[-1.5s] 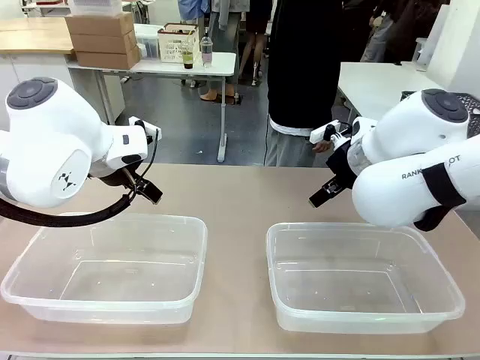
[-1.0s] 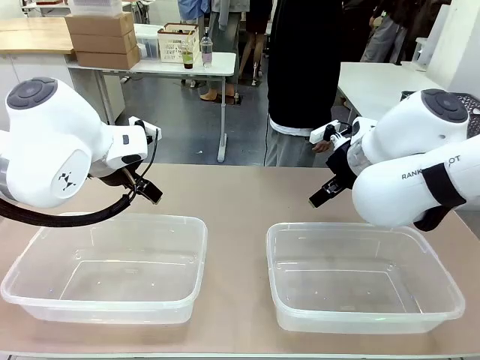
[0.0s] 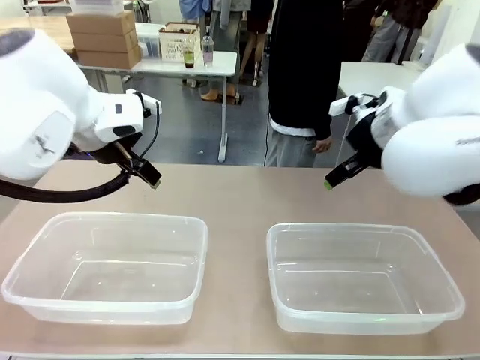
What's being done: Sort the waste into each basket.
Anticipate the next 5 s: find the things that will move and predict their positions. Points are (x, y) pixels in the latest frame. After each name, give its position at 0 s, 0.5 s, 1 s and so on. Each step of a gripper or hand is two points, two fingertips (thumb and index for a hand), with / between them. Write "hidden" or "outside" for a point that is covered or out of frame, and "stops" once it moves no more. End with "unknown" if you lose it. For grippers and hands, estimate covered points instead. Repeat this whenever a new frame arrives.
dark grey lattice basket: hidden hidden (443, 120) (426, 137) (404, 178) (400, 187) stops
crushed red can: hidden hidden (425, 105) (403, 105) (378, 148) (373, 157) hidden hidden hidden hidden hidden
crushed black Pepsi can: hidden hidden hidden (435, 115) (416, 157) (413, 166) hidden hidden (395, 189) (395, 195) (396, 196)
clear plastic bottle: hidden hidden hidden (422, 133) (405, 177) (401, 185) hidden hidden (411, 189) stops
hand on the left: outside outside (248, 153)/(245, 159) (234, 164)/(229, 169) (246, 164)/(241, 169) (265, 168)/(259, 174) outside outside (410, 191)/(391, 193) (411, 189)/(396, 192) (407, 187)/(393, 191)
hand on the right: (313, 148)/(317, 152) (363, 124)/(369, 127) (413, 100)/(421, 101) (421, 110)/(428, 110) (417, 144)/(428, 146) (422, 155)/(435, 159) outside outside (429, 199)/(449, 201) (437, 194)/(453, 199) outside
robot's left gripper: (154, 185)/(127, 167) (142, 181)/(116, 156) (109, 137)/(106, 134) (72, 98)/(90, 127) (67, 103)/(84, 126) (60, 124)/(68, 139) outside outside (6, 209)/outside (26, 218)/outside (32, 228)/(2, 212)
robot's right gripper: (355, 171)/(328, 185) (392, 161)/(361, 174) (408, 169)/(388, 151) (416, 145)/(417, 98) (411, 159)/(405, 117) (386, 163)/(375, 123) (242, 228)/(200, 218) (241, 232)/(199, 227) (232, 250)/(188, 254) (222, 243)/(178, 248) (221, 244)/(176, 250)

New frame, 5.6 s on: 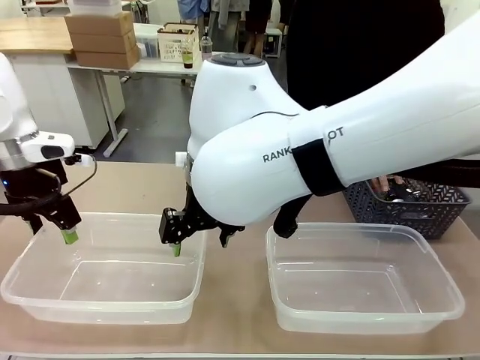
clear plastic tub: (107, 268) (108, 268) (111, 269) (110, 269) (116, 257) (127, 233) (137, 224) (176, 209) (218, 205) (260, 201) (269, 200)
crushed red can: hidden hidden (374, 171) (373, 171) hidden (371, 172) (370, 174) (364, 166) hidden hidden hidden
dented red can: hidden hidden hidden hidden hidden (384, 172) (381, 184) (377, 181) (379, 182) (381, 183) hidden
crushed black Pepsi can: (397, 196) (392, 195) (383, 191) stops
hand on the left: (401, 183)/(386, 190) (397, 187)/(385, 191) outside outside (391, 175)/(386, 187) (384, 163)/(379, 172) (386, 172)/(385, 183) (370, 142)/(360, 151) (362, 142)/(354, 150) (354, 142)/(348, 150) (338, 136)/(331, 145)
hand on the right: outside (403, 195)/(414, 197) outside outside outside (384, 157)/(388, 172) (376, 147)/(382, 160) (375, 164)/(380, 174) (382, 159)/(386, 172) (389, 155)/(391, 169) (388, 158)/(390, 172)
robot's left gripper: (69, 242)/(40, 233) (69, 241)/(57, 237) (63, 239)/(63, 239) (61, 239)/(59, 238) (53, 237)/(51, 237) (54, 200)/(51, 199) (55, 204)/(52, 204) (122, 178)/(119, 178) (194, 168)/(191, 168) (192, 173)/(189, 173) (192, 172)/(189, 172)
robot's right gripper: (221, 245)/(177, 251) (211, 263)/(183, 265) (211, 262)/(188, 261) (208, 264)/(204, 264) (211, 251)/(208, 251) (239, 204)/(236, 204) (238, 207)/(235, 207) (289, 189)/(286, 189) (356, 192)/(353, 191) stops

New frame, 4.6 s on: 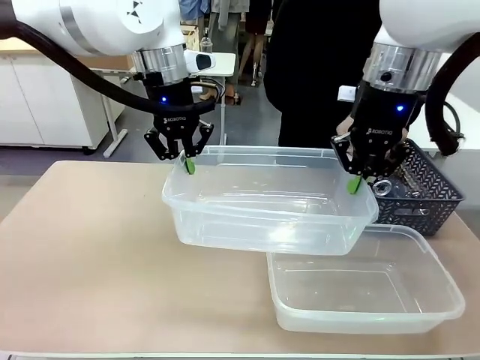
dented red can: (381, 184) hidden hidden hidden hidden (293, 146) (315, 227) stops
crushed black Pepsi can: (387, 195) (386, 194) (384, 192) (383, 191) (382, 191) (380, 191) (379, 190) hidden hidden hidden hidden
hand on the left: (353, 142)/(347, 150) (335, 134)/(327, 143) (317, 126)/(307, 137) (299, 118)/(287, 130) (296, 108)/(288, 130) (302, 102)/(300, 126) (324, 102)/(326, 122) (353, 106)/(348, 131) (353, 105)/(350, 129) (354, 105)/(352, 126) (339, 97)/(336, 120)
hand on the right: (390, 154)/(392, 169) (388, 159)/(390, 173) (385, 164)/(388, 177) (383, 169)/(385, 181) (379, 172)/(381, 183) (377, 174)/(379, 184) outside outside outside outside outside

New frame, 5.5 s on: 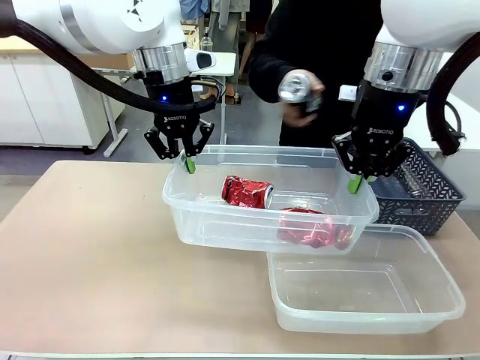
clear plastic tub: (269, 200) (269, 200) (269, 200) (269, 200) (224, 152) (222, 154) (224, 154) (224, 151) (230, 152) stops
crushed red can: (247, 193) (241, 192) (238, 190) (238, 190) (206, 145) (204, 148) (206, 147) (208, 146) (213, 146) stops
dented red can: (315, 228) (317, 228) (317, 229) (317, 229) (263, 176) (261, 175) (263, 175) (263, 171) (268, 173) stops
crushed black Pepsi can: (300, 94) (266, 197) (261, 205) (261, 205) (224, 157) (222, 159) (224, 159) (225, 157) (229, 158) stops
clear plastic bottle: (409, 182) (409, 182) (407, 180) (403, 178) stops
hand on the left: (321, 88)/(315, 114) (293, 98)/(257, 120) (247, 142)/(238, 145) (211, 112)/(213, 142) (187, 103)/(180, 131) (185, 110)/(179, 140) (188, 110)/(180, 140) (189, 110)/(181, 139) (190, 109)/(185, 140) stops
hand on the right: outside (409, 124)/(414, 131) outside (337, 107)/(316, 140) (293, 122)/(277, 149) (286, 117)/(264, 150) (287, 117)/(266, 150) (281, 115)/(267, 147) (284, 116)/(270, 147) stops
robot's left gripper: (192, 172)/(189, 172) (192, 172)/(189, 172) (192, 172)/(189, 172) (192, 172)/(189, 172) (170, 133)/(168, 133) (169, 135)/(167, 135) (170, 135)/(168, 135) (184, 128)/(154, 132) (181, 106)/(154, 110) (182, 111)/(145, 114) (182, 108)/(145, 111)
robot's right gripper: (356, 192)/(353, 192) (356, 192)/(353, 192) (356, 192)/(353, 192) (354, 191)/(352, 191) (300, 152)/(298, 151) (293, 152)/(291, 151) (294, 151)/(292, 151) (308, 143)/(281, 136) (319, 127)/(287, 114) (327, 129)/(292, 114) (327, 129)/(292, 114)

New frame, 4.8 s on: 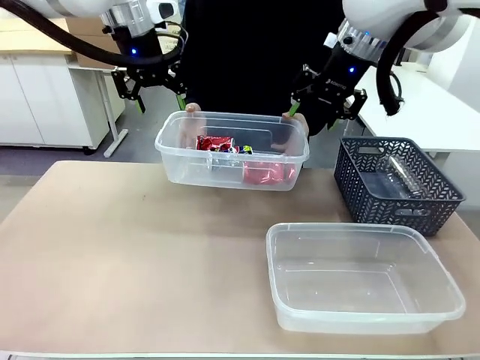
clear plastic tub: (232, 151) (231, 151) (229, 151) (226, 146) (153, 165) (81, 184) (67, 187) stops
crushed red can: (215, 145) (212, 145) (209, 146) (209, 139) (138, 163) (67, 186) (53, 191) stops
dented red can: (269, 173) (268, 173) (267, 173) (262, 167) (192, 170) (121, 173) (106, 176) stops
crushed black Pepsi can: (231, 157) (230, 157) (228, 157) (223, 152) (161, 167) (98, 182) (82, 184) stops
hand on the left: (191, 109)/(187, 140) (188, 110)/(185, 141) (185, 112)/(183, 142) (173, 107)/(179, 136) outside outside outside outside outside outside (359, 169)/(373, 184)
hand on the right: (285, 115)/(272, 146) (284, 115)/(272, 146) (283, 115)/(271, 146) (283, 120)/(270, 146) (285, 131)/(276, 151) (287, 143)/(282, 155) (305, 166)/(309, 171) (298, 168)/(303, 174) (322, 137)/(324, 146) (353, 138)/(365, 150) (384, 150)/(409, 164)
robot's left gripper: (182, 109)/(145, 112) (183, 109)/(147, 112) (275, 167)/(230, 171) (288, 176)/(241, 180) (278, 201)/(231, 204) (292, 286)/(244, 287) (287, 282)/(241, 284) (266, 278)/(241, 279) (268, 277)/(251, 278) (271, 275)/(269, 275) (266, 275)/(264, 275)
robot's right gripper: (327, 129)/(292, 115) (328, 129)/(293, 114) (438, 157)/(397, 145) (471, 173)/(426, 166) outside/(436, 209) (474, 260)/(430, 256) (468, 276)/(425, 271) (452, 286)/(425, 282) (448, 276)/(426, 273) (433, 277)/(430, 277) (432, 283)/(429, 283)

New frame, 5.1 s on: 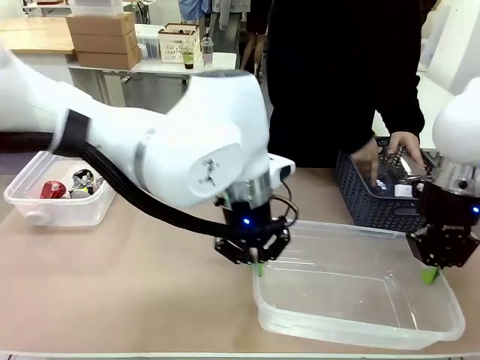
clear plastic tub: (355, 285) (311, 251) (268, 217) (243, 198) stops
dark grey lattice basket: (397, 185) (397, 185) (397, 185) (397, 185) (397, 185) (397, 185) (396, 187) (396, 190) (395, 192) stops
clear plastic bottle: (405, 174) (404, 176) (403, 179) (394, 176) (355, 146) (315, 116) (282, 138) (249, 174) (237, 195) (238, 207) (239, 209)
clear plastic cup: (384, 185) (385, 185) (385, 185) (386, 185) (388, 186) (390, 187) (389, 188) (387, 189) (338, 166) (258, 126) (211, 187)
small bottle with purple label: hidden hidden hidden hidden hidden (370, 169) (369, 170) (368, 172) (367, 175) (367, 179) (375, 157)
hand on the left: (359, 169)/(373, 184) (366, 169)/(375, 183) (374, 169)/(377, 181) (373, 160)/(372, 173) (342, 127)/(340, 151) (310, 94)/(308, 128) (287, 105)/(281, 132) (266, 128)/(255, 142) (251, 129)/(235, 139) (241, 115)/(219, 126) (245, 119)/(229, 130)
hand on the right: (390, 152)/(418, 166) (392, 154)/(417, 169) (395, 156)/(417, 172) (388, 164)/(411, 181) (392, 164)/(406, 178) (397, 164)/(401, 175) (395, 171)/(392, 183) (391, 180)/(382, 194) (385, 177)/(381, 195) (377, 167)/(386, 189) (390, 135)/(401, 156)
robot's left gripper: (261, 273)/(258, 273) (196, 228)/(194, 229) (164, 192)/(162, 193) (162, 197)/(159, 197) stops
robot's right gripper: (431, 282)/(428, 282) (371, 213)/(368, 213) (317, 187)/(314, 187) stops

